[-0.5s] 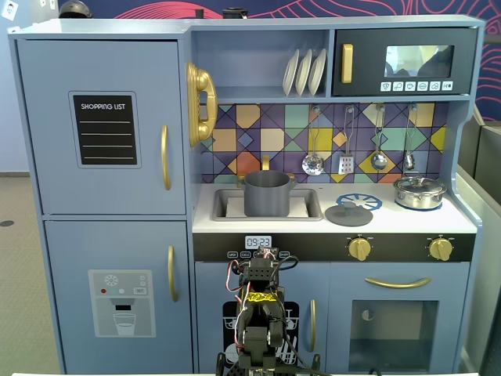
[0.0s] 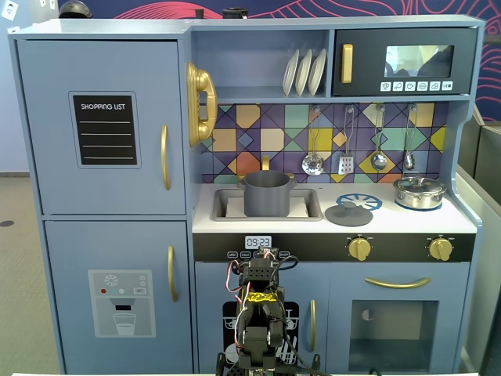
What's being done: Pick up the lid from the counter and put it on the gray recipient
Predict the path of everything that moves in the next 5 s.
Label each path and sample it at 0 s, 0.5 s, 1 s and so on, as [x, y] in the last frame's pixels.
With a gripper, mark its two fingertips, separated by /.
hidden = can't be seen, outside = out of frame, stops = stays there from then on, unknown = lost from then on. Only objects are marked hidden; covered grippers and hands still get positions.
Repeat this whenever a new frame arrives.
gray lid: [348, 215] [348, 215] [348, 215] [349, 215] [349, 215] [349, 215] [350, 214] [352, 212] [343, 201] [301, 179] [272, 169]
black robot gripper: [261, 273]/[267, 273] [286, 246]/[295, 248] [310, 220]/[324, 223] [325, 210]/[340, 213] [333, 209]/[350, 212] [341, 209]/[359, 212] [345, 208]/[360, 210] [347, 204]/[356, 204] [338, 193]/[348, 194] [296, 171]/[305, 172] [267, 161]/[275, 161]

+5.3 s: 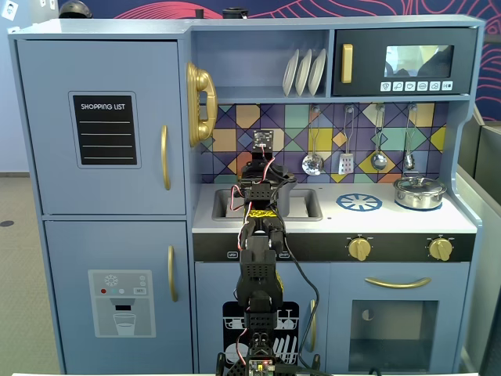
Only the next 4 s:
black robot gripper: [261, 164]/[269, 164] [265, 166]/[272, 167] [263, 167]/[274, 169] [262, 169]/[276, 170] [262, 194]/[275, 195] [262, 225]/[273, 226] [262, 255]/[271, 257] [259, 273]/[265, 273] [259, 273]/[265, 273]

